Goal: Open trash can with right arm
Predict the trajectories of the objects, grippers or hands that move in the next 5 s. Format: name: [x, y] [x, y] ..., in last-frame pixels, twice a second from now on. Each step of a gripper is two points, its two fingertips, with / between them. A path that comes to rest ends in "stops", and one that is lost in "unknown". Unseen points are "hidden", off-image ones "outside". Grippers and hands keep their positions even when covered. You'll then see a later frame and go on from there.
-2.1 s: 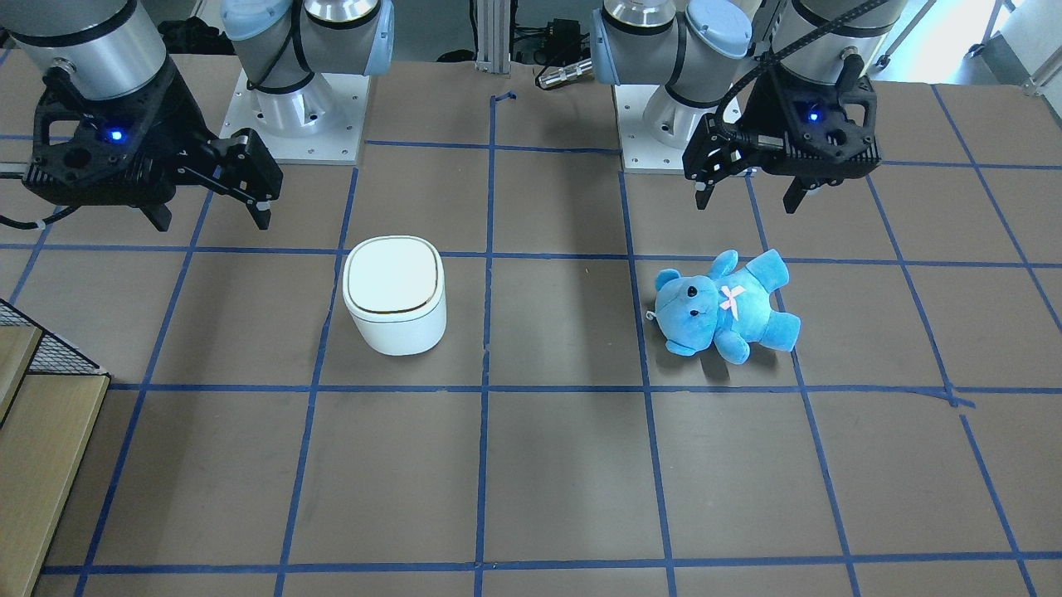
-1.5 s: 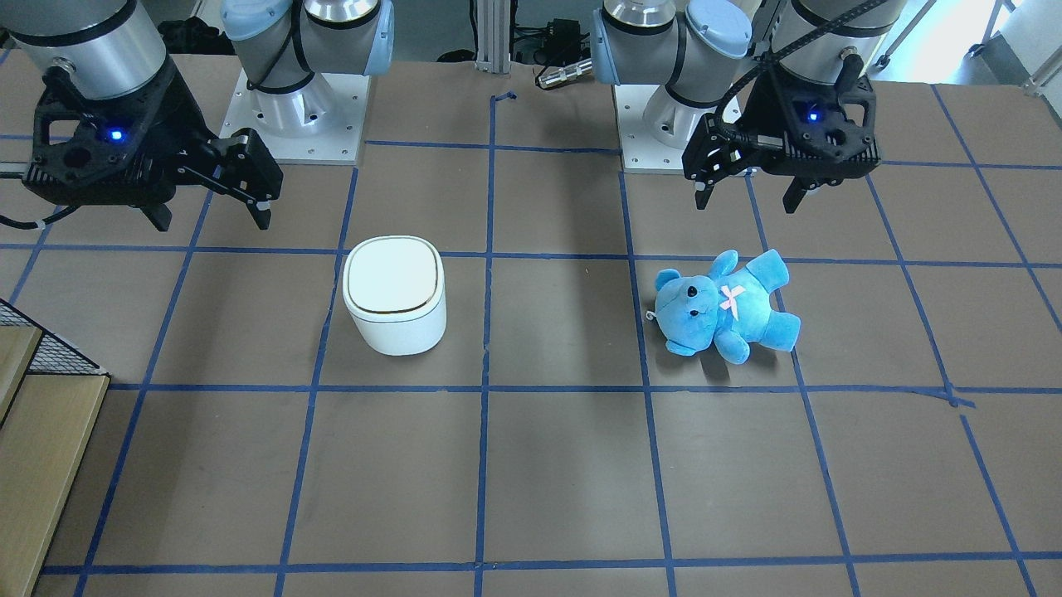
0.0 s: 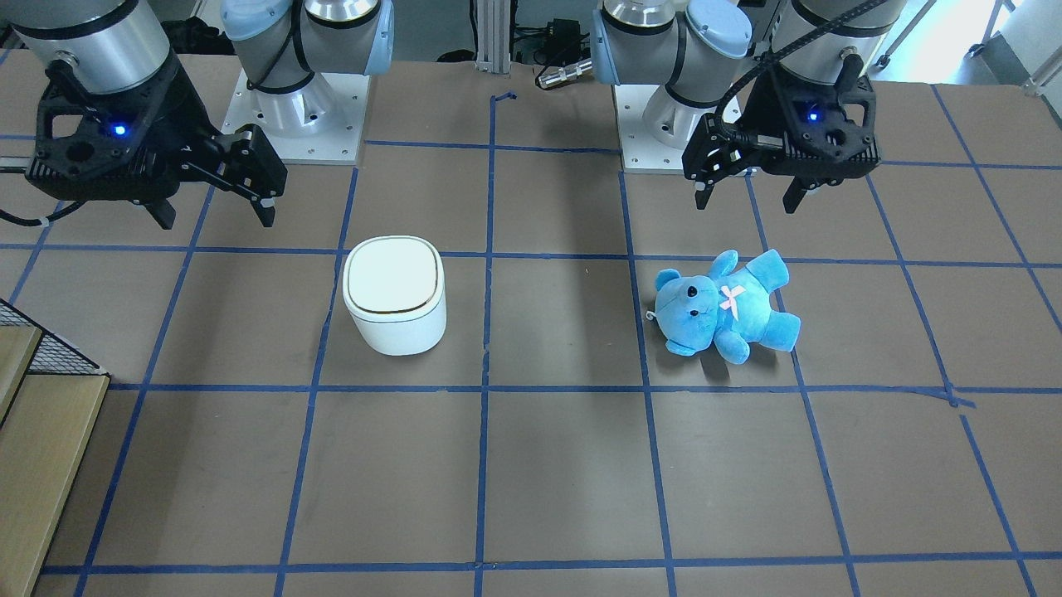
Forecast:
robot's right gripper: [269, 223]/[176, 223] [399, 224]/[315, 229] [464, 215]/[439, 220] [460, 217]/[460, 218] [426, 230]/[425, 230] [379, 244]/[378, 244] [375, 247]/[375, 247] [376, 261]/[376, 261] [359, 275]/[358, 275] [364, 286]/[364, 286] [376, 286]/[376, 286]

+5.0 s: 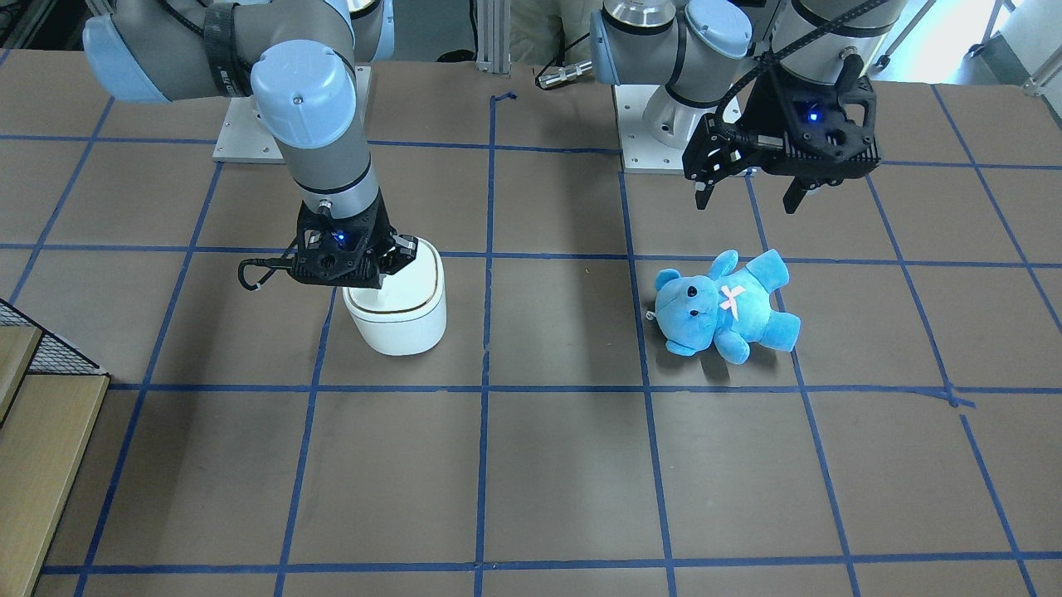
robot's right gripper: [376, 286]/[375, 286] [377, 289]/[377, 289] [375, 284]/[375, 284] [377, 284]/[377, 284] [379, 288]/[378, 288] [375, 290]/[375, 290] [368, 270]/[368, 270] [351, 235]/[350, 235] [329, 226]/[329, 226] [307, 228]/[284, 229] [266, 231]/[174, 240]

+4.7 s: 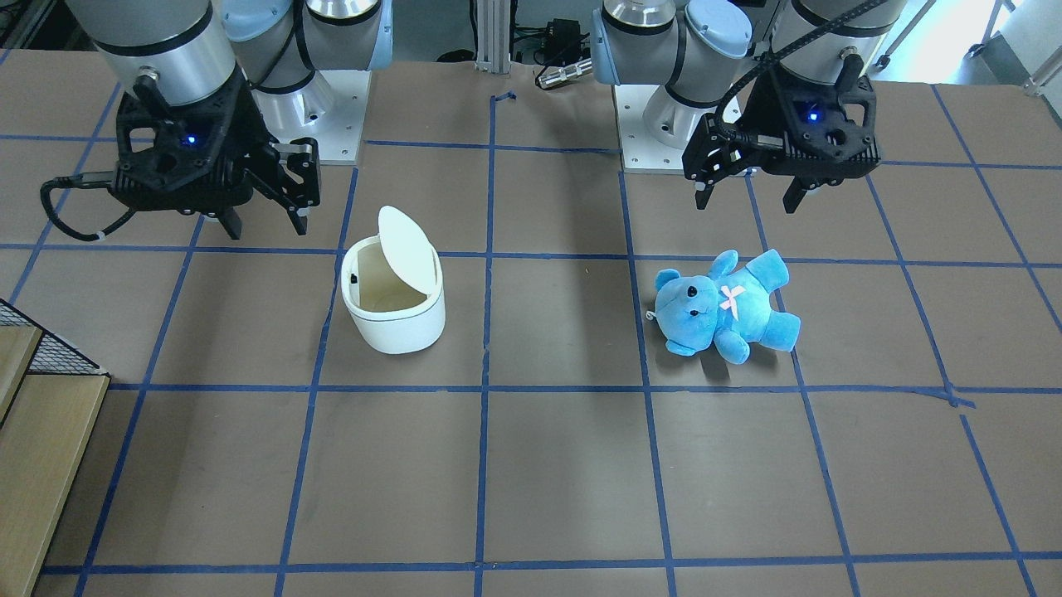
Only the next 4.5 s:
robot's right gripper: [298, 231]/[246, 234] [241, 233]/[145, 245] [222, 239]/[124, 250] [232, 236]/[135, 243] [258, 234]/[163, 239] [260, 235]/[163, 246] [267, 231]/[174, 239] stops

